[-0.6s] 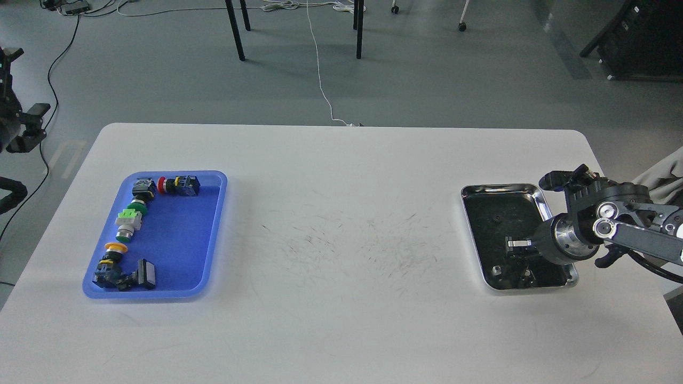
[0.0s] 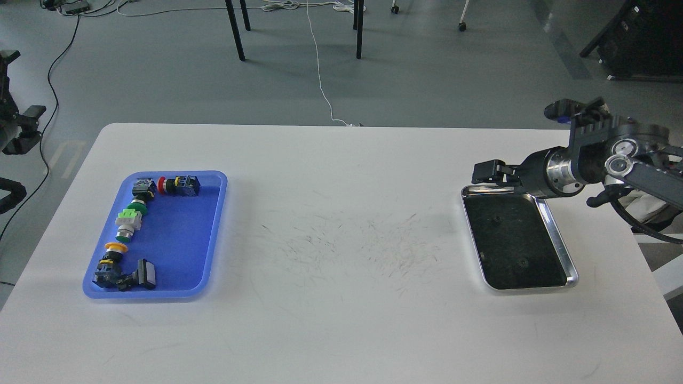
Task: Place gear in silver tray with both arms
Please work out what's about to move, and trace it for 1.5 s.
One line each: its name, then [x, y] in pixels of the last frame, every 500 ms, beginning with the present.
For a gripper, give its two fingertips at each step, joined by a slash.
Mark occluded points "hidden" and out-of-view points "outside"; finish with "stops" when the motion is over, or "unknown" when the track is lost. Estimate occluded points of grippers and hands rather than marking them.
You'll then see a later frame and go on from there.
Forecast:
robot's left gripper: [9, 55]/[35, 105] [25, 53]/[54, 102] [120, 59]/[148, 103] [134, 69]/[171, 107]
robot's right gripper: [474, 174]/[512, 184] [444, 12]/[431, 65] [539, 71]/[496, 105] [544, 83]/[501, 115]

